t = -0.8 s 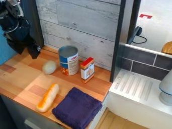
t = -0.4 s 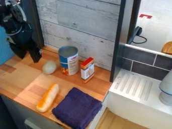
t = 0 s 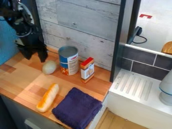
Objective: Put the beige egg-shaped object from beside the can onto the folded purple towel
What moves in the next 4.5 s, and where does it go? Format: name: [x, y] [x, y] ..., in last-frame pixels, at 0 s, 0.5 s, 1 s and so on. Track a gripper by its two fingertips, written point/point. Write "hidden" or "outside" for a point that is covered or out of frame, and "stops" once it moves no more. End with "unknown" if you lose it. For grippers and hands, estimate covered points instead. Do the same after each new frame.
beige egg-shaped object: [49, 67] [49, 67] [49, 67] [48, 66] [47, 64] [47, 61] [49, 58] [65, 84] [68, 92] [71, 101]
black robot gripper: [28, 60]/[43, 62] [34, 63]/[47, 66] [39, 67]/[52, 70] [38, 66]/[51, 69] [38, 66]/[50, 68] [39, 64]/[52, 67] [41, 60]/[55, 64] [57, 84]/[71, 90] [60, 93]/[74, 99] [63, 101]/[76, 108]

